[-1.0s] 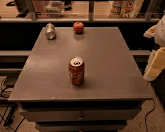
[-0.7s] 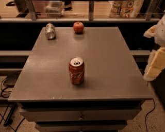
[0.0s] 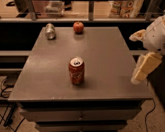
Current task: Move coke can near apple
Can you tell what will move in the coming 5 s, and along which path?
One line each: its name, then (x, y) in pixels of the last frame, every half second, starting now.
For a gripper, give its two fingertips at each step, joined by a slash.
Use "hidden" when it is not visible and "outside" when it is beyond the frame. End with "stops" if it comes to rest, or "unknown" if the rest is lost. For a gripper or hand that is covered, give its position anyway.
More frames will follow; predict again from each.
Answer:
red coke can: (77, 71) (77, 71) (77, 71) (77, 71) (77, 71) (77, 71) (77, 71) (79, 69) (87, 61) (98, 55) (103, 54)
robot gripper with yellow fingers: (135, 81)/(130, 38) (124, 81)/(121, 38) (121, 81)/(118, 38) (108, 83)/(108, 42) (93, 85)/(94, 47) (81, 85)/(84, 51) (71, 85)/(75, 55) (70, 75)/(74, 57) (78, 64)/(82, 48) (89, 56)/(94, 42) (94, 54)/(99, 41)

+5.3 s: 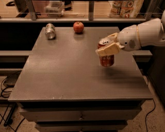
red coke can: (106, 52) (106, 45) (107, 36) (108, 30) (106, 29) (103, 26) (99, 24) (98, 26) (95, 29) (92, 29) (90, 28)
robot gripper with yellow fingers: (97, 52)/(102, 39) (98, 43)/(103, 32) (99, 34)/(104, 25) (100, 27)/(105, 19) (98, 26)/(104, 18) (94, 23)/(102, 16) (91, 21)/(98, 14) (90, 23)/(97, 16) (88, 25)/(94, 20) (85, 24)/(92, 19) (82, 24)/(91, 19)

